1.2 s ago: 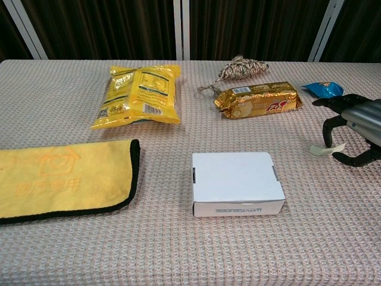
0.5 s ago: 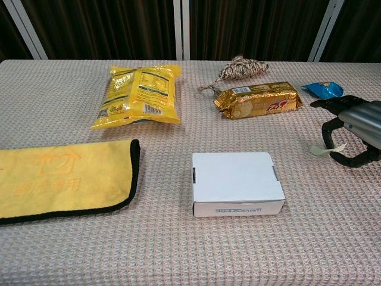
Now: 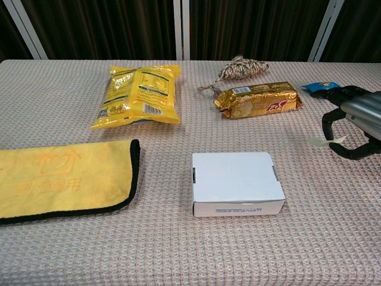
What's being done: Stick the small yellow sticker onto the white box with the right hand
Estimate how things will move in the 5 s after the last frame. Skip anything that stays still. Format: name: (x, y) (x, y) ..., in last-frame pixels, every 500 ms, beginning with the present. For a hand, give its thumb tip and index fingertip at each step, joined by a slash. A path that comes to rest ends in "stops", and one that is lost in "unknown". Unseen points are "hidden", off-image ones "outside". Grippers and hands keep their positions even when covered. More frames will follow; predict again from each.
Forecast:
small pale yellow sticker: (328, 141) (289, 138) (256, 149) (244, 158) (246, 163) (249, 165) (249, 166) (247, 166) stops
right robot hand: (330, 145)/(330, 139) (294, 140)/(293, 134) (262, 151)/(261, 146) (249, 159)/(248, 154) (249, 167)/(246, 159) (256, 169)/(247, 157) (244, 170)/(240, 163) (238, 176)/(236, 174) (239, 176)/(236, 175) (243, 179)/(239, 178) (241, 184)/(237, 184)

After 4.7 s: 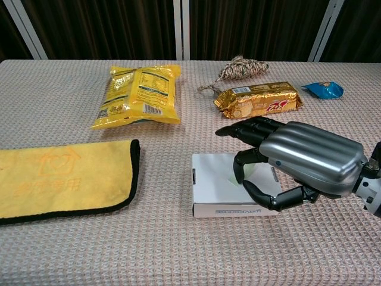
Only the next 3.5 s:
right robot hand: (244, 182)/(240, 182) (239, 186)/(235, 185) (245, 172)/(240, 172) (248, 173)/(244, 175) (252, 171)/(248, 174) (269, 159)/(261, 149) (326, 117)/(305, 58) outside

